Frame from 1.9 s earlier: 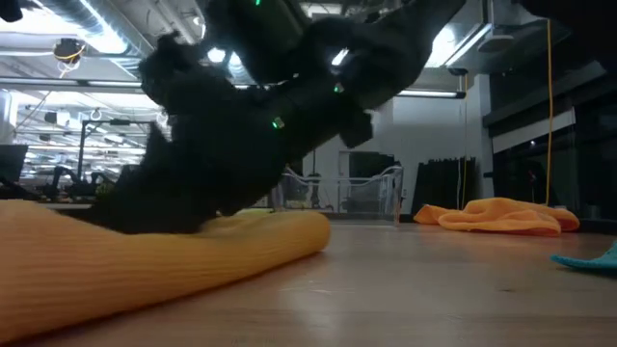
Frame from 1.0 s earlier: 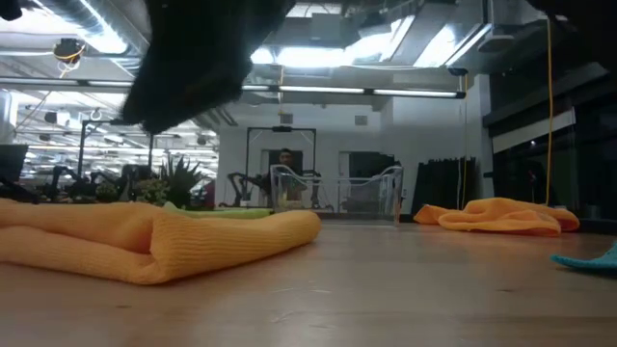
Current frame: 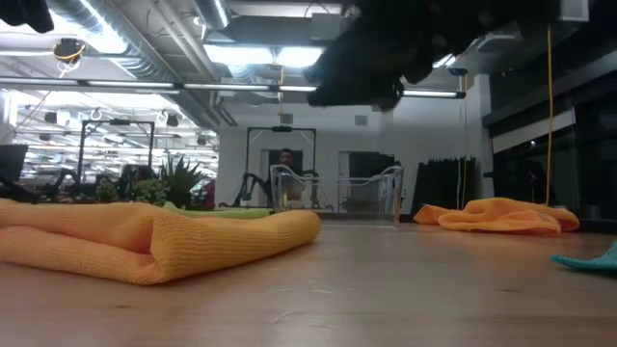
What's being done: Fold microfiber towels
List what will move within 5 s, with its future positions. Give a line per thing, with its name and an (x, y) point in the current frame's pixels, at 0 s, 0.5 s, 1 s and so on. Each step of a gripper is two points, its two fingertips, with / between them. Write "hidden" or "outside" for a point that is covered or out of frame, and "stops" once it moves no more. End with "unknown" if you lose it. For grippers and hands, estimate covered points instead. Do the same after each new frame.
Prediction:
robot's left gripper: (46, 29)/(22, 22) (62, 35)/(43, 30) (62, 35)/(43, 30) (62, 34)/(42, 28) (61, 26)/(40, 12) (62, 42)/(38, 15) (140, 150)/(142, 150) (149, 167)/(147, 167) (129, 167)/(111, 162) (93, 186)/(63, 177) (114, 195)/(89, 190)
robot's right gripper: (307, 74)/(308, 100) (191, 128)/(224, 142) (152, 205)/(192, 208) (134, 221)/(151, 229) (173, 63)/(182, 96) (223, 129)/(229, 147) (297, 216)/(307, 218) (282, 201)/(286, 205) (283, 194)/(271, 197) (264, 227)/(254, 217) (278, 240)/(265, 228)

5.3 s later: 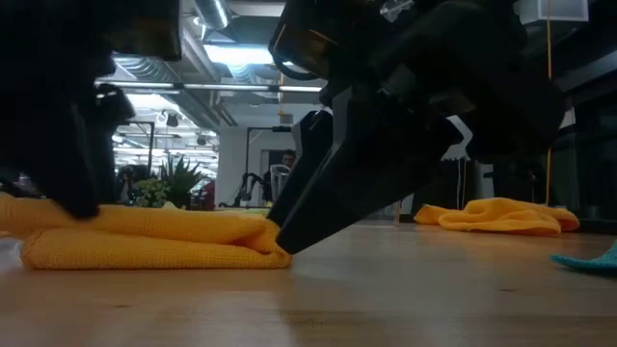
folded orange microfiber towel: (143, 236) (137, 243) (135, 244) (135, 244) (135, 245) (138, 235) (131, 167) (148, 160) (167, 194) (174, 212) (156, 216)
robot's left gripper: (112, 214)/(94, 217) (71, 251)/(14, 260) (74, 252)/(8, 265) (85, 253)/(27, 268) (74, 287)/(4, 330) (53, 282)/(45, 287) (3, 58)/(2, 58) outside (119, 158)/(119, 158) (136, 168)/(136, 168) (81, 144)/(81, 144)
robot's right gripper: (286, 245)/(269, 233) (286, 245)/(269, 233) (265, 230)/(252, 215) (250, 289)/(237, 259) (260, 299)/(253, 280) (253, 285)/(253, 284) (274, 121)/(274, 124) outside (264, 163)/(265, 164) (264, 182)/(265, 183) (280, 163)/(280, 163)

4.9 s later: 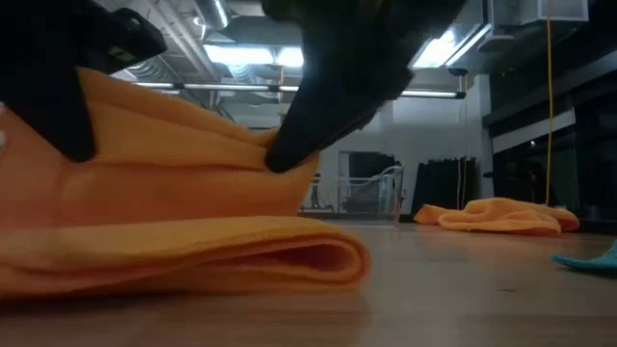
folded orange microfiber towel: (154, 212) (164, 231) (174, 217) (178, 219) (182, 221) (183, 222) (183, 222) (190, 266) (180, 261) (159, 222) (178, 221)
robot's left gripper: (90, 154)/(90, 154) (13, 152)/(13, 152) outside outside outside outside (54, 82)/outside outside outside outside (127, 2)/outside
robot's right gripper: (274, 166)/(275, 167) (294, 207)/(294, 207) (317, 156)/(316, 158) outside/(502, 130) outside outside/(307, 76) outside/(114, 44) outside outside/(74, 331) (174, 239)/(184, 232) (166, 168)/(180, 168)

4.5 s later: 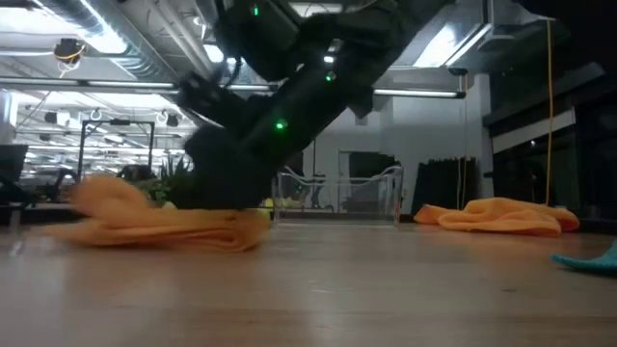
folded orange microfiber towel: (159, 222) (178, 221) (192, 221) (188, 222) (193, 220) stops
robot's left gripper: outside (127, 2)/outside (131, 1)/outside (131, 1)/outside (132, 1)/outside outside stops
robot's right gripper: (174, 239)/(184, 232) (166, 168)/(180, 168) (137, 215)/(155, 214) (138, 247)/(157, 242) (128, 140)/(147, 145) (151, 222)/(171, 221) (155, 228)/(174, 227) (157, 125)/(176, 132) (235, 196)/(252, 192) (243, 214)/(262, 213) (127, 114)/(160, 146)

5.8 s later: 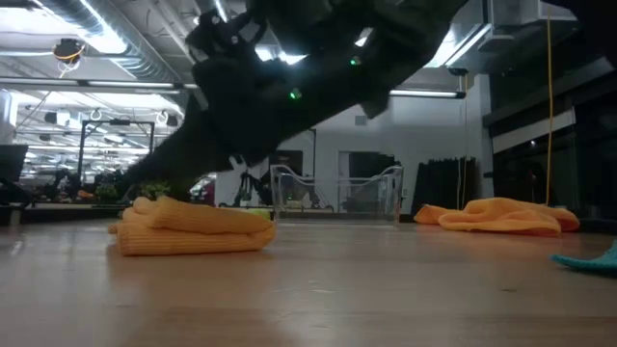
folded orange microfiber towel: (193, 228) (174, 226) (231, 227) (251, 226) (255, 225) (255, 225) (255, 225) (252, 220) (248, 212) (244, 205) (215, 158)
robot's right gripper: (128, 174)/(140, 175) (131, 233)/(139, 230) (189, 232)/(214, 235) (180, 95)/(209, 100) (295, 123)/(302, 129) (300, 155)/(295, 156) (299, 204)/(284, 196) (295, 276)/(275, 252) (278, 261)/(277, 255) (265, 227)/(265, 226) (221, 129)/(222, 129)

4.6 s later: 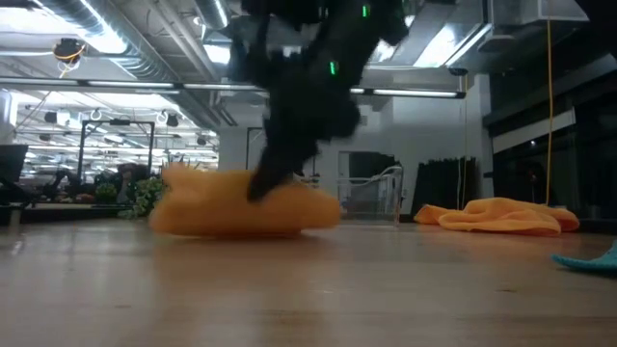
folded orange microfiber towel: (243, 203) (214, 154) (225, 154) (223, 170) (246, 109) (298, 144) (341, 180) (341, 190) (333, 205) (329, 211) (329, 211)
robot's left gripper: outside outside outside outside outside outside outside (85, 5)/outside (85, 6)/outside (84, 7)/outside outside
robot's right gripper: (252, 198)/(252, 198) (217, 116)/(218, 115) (228, 134)/(228, 133) (226, 149)/(226, 148) (248, 92)/(249, 91) (324, 111)/(324, 111) (334, 168)/(334, 168) (334, 178)/(334, 178) (317, 180)/(319, 177) (305, 145)/(312, 148) (246, 87)/(249, 103)

